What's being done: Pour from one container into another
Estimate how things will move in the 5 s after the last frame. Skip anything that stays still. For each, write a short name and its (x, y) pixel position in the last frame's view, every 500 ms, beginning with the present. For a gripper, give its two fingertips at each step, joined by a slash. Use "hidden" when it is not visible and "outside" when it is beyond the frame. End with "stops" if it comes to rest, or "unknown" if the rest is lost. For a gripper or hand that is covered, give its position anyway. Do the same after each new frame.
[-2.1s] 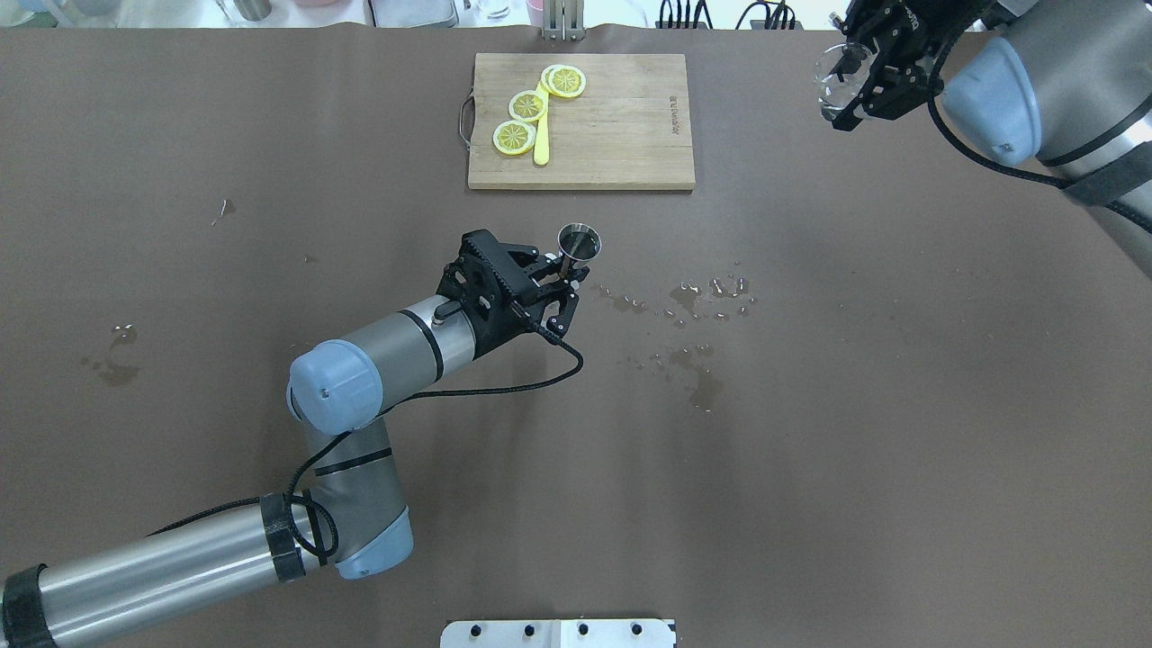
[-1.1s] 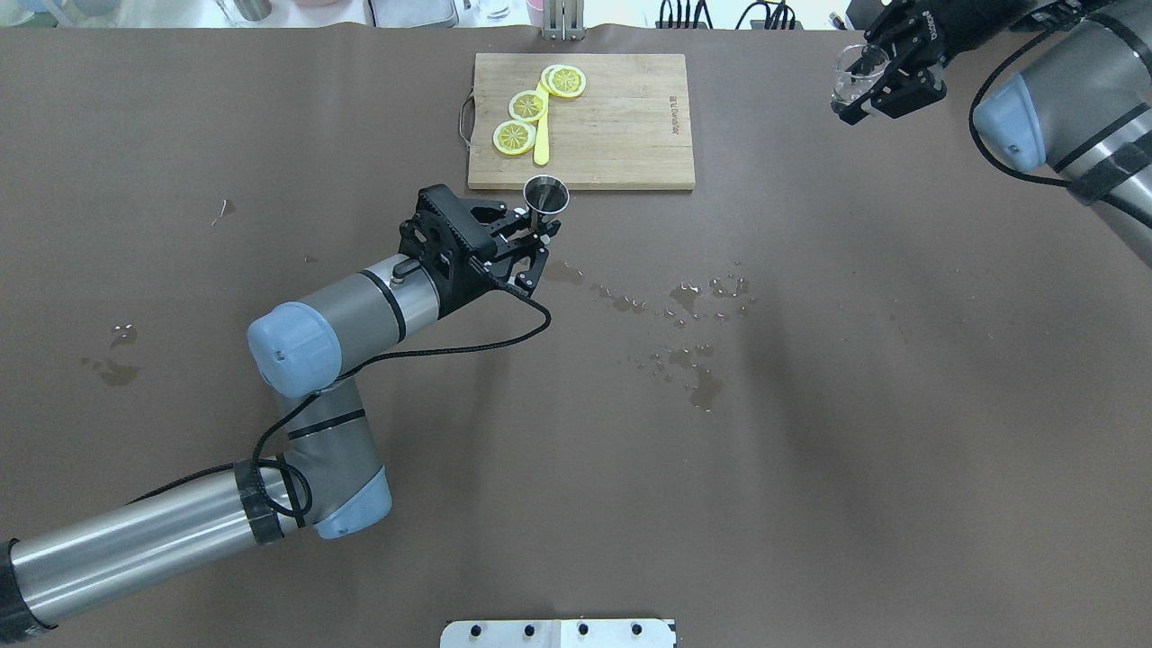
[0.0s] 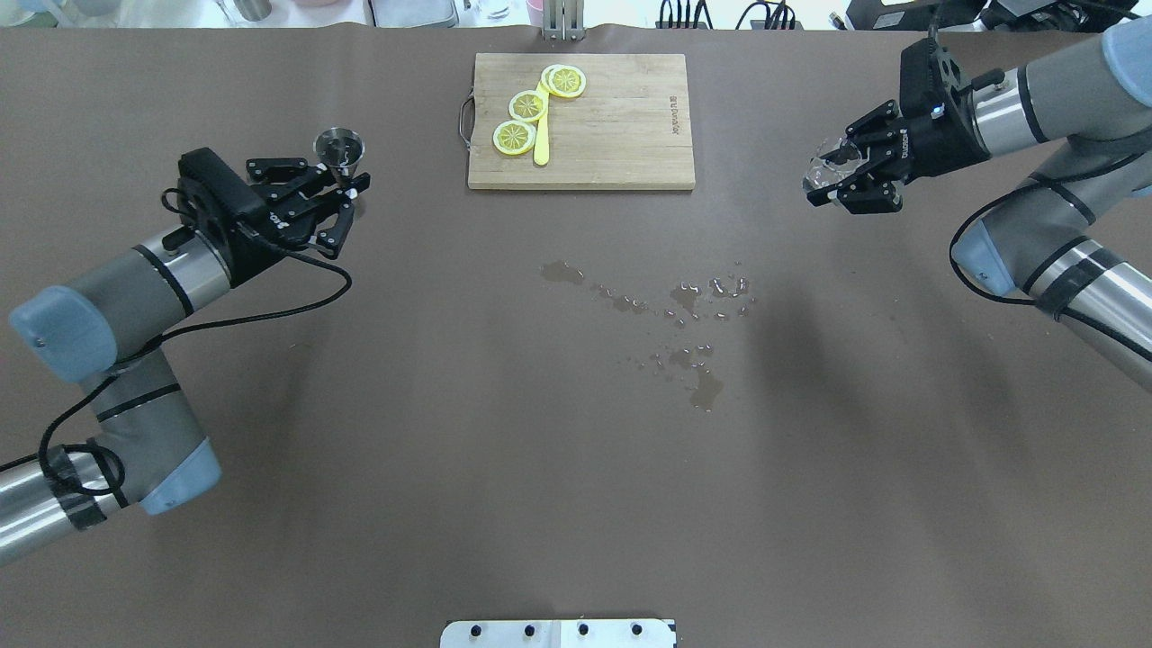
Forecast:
steel jigger: (346, 171) (282, 164) (243, 151) (195, 144) (154, 182) (134, 204) (126, 220) (124, 239) (128, 260) (131, 277) (136, 290)
small clear glass cup: (832, 167) (850, 197) (871, 225) (907, 248) (924, 274) (923, 296) (926, 302) (926, 301) (922, 296) stops
robot's left gripper: (346, 166)/(358, 177) (274, 146)/(287, 156) (251, 145)/(265, 154) (188, 150)/(204, 154) (155, 183)/(171, 184) (140, 196)/(157, 195) (132, 210)/(147, 207) (128, 228)/(143, 224) (134, 248)/(149, 243) (135, 261)/(149, 256) (138, 277)/(152, 273)
robot's right gripper: (811, 201)/(814, 172) (835, 235)/(837, 205) (853, 255)/(854, 225) (899, 278)/(899, 247) (906, 304)/(904, 273) (900, 321)/(897, 290) (909, 322)/(906, 291) (909, 321)/(906, 290) (910, 325)/(906, 281) (916, 330)/(910, 271) (921, 314)/(917, 255)

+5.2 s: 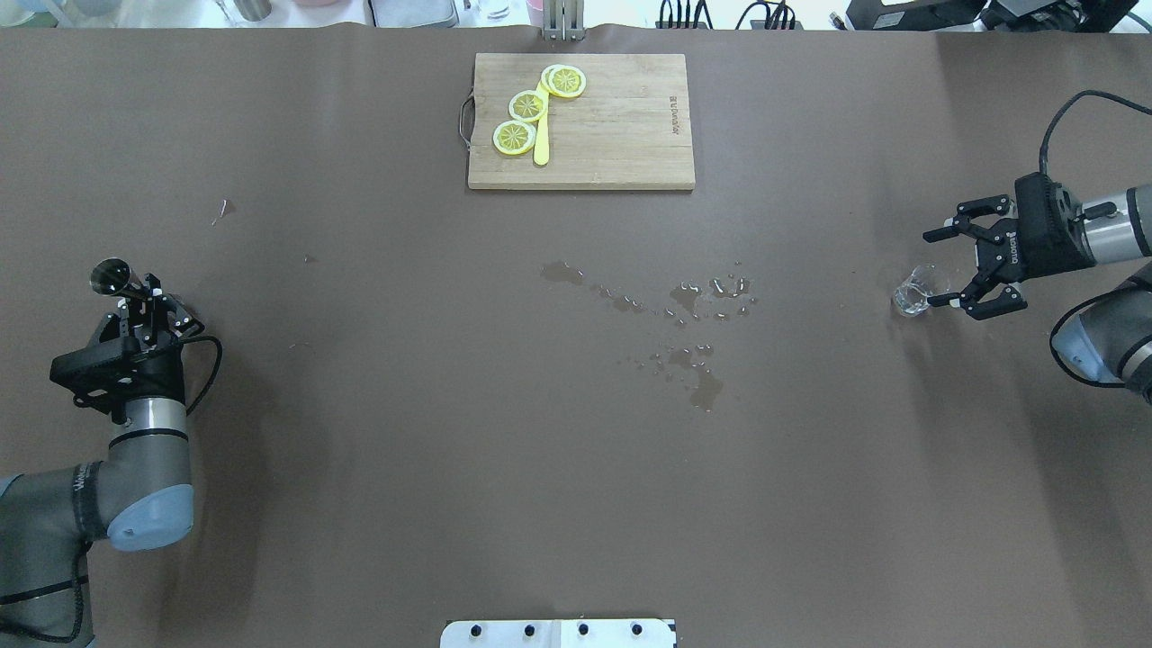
robot's left gripper: (139, 281)/(153, 277) (140, 282)/(155, 278) (132, 286)/(162, 277) (115, 290)/(167, 275) (98, 309)/(168, 291) (88, 317)/(161, 302) (39, 314)/(117, 300) (35, 303)/(122, 291) (91, 285)/(183, 283) (162, 193)/(251, 207) (193, 114)/(268, 151)
robot's right gripper: (928, 300)/(924, 241) (954, 264)/(950, 204) (958, 240)/(956, 179) (943, 181)/(953, 133) (971, 145)/(1004, 106) (1053, 125)/(1103, 91) (1138, 154)/outside outside outside outside outside

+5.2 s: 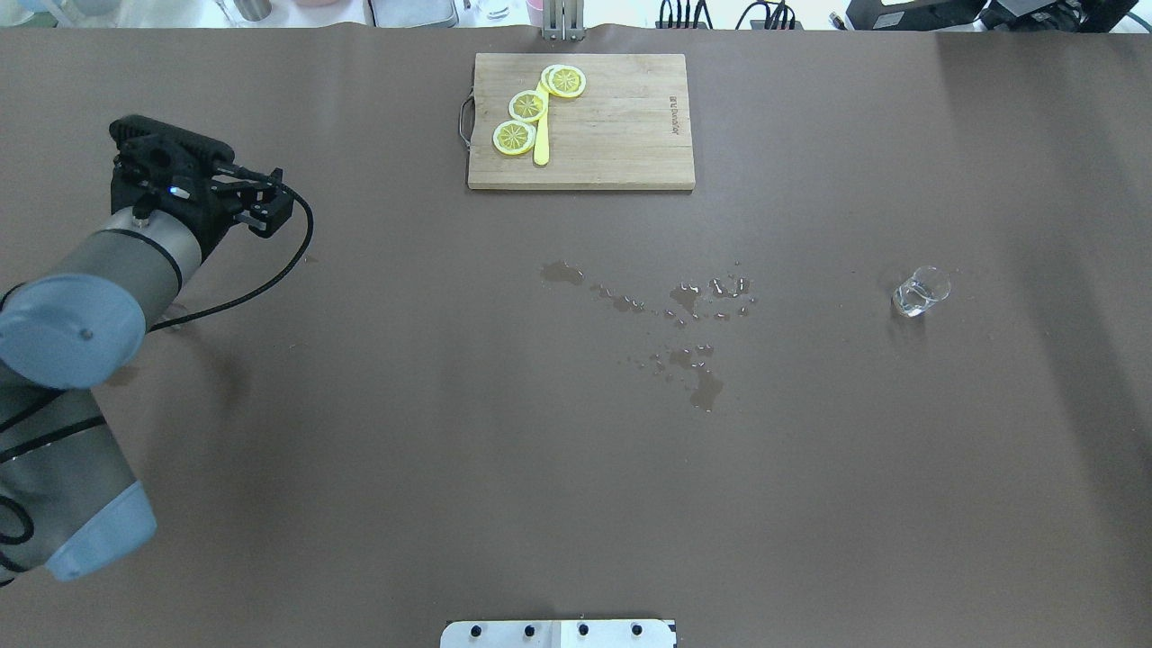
robot's left gripper: (171, 107)/(241, 144) (60, 118)/(130, 142) outside/(19, 150) outside outside outside stops

